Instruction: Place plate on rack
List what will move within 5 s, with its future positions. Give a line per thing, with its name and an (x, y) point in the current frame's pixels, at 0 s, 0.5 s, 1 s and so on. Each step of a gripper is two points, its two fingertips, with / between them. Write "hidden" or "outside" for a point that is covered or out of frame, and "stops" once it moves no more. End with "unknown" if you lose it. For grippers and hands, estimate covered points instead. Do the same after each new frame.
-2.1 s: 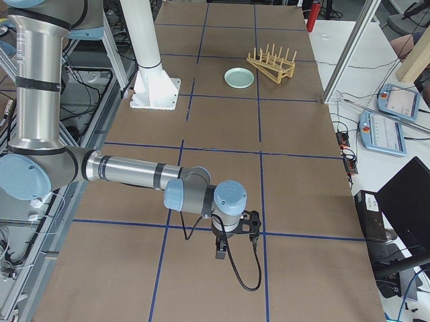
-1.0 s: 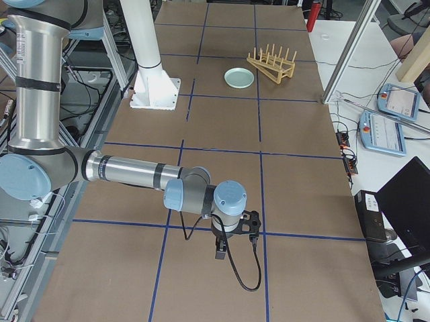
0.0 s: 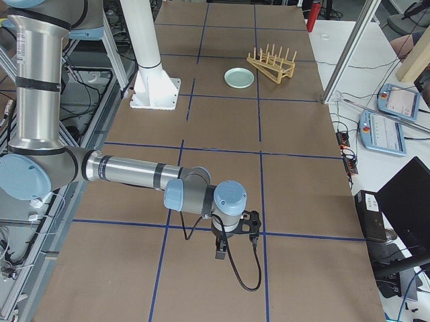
pale green plate: (239, 78) (239, 78) (239, 78) (239, 78) (239, 78) (239, 78) (239, 78) (239, 77) (244, 71) (253, 62) (262, 52)
robot's left gripper: outside (252, 14)/(252, 17) (248, 41)/(252, 46) (242, 66)/(245, 75) (239, 79)/(241, 88) (241, 83)/(242, 91) (241, 84)/(242, 91) (241, 86)/(241, 91) (241, 88)/(241, 89) (251, 74)/(251, 75) (269, 48)/(270, 48)

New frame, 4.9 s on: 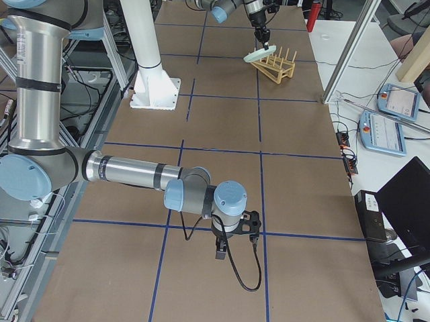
pale green plate: (260, 54) (272, 45) (284, 36) (292, 30) (289, 36) (286, 41) (284, 45) (284, 48) (284, 50) stops
robot's left gripper: (266, 52)/(266, 52) (283, 25)/(284, 25) (292, 18)/(293, 18) (296, 19)/(296, 18) (295, 25)/(295, 24) (291, 29)/(291, 29) (287, 36)/(287, 35) (286, 38)/(286, 38) (286, 40)/(287, 40) (286, 42)/(288, 39) (285, 39)/(291, 31)

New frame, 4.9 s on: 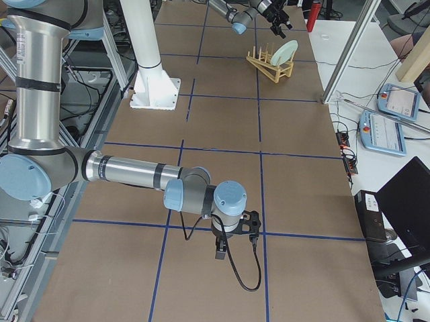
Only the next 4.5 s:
robot's left gripper: (285, 40)/(290, 33) (285, 26)/(289, 26) (276, 5)/(275, 11) outside outside outside stops

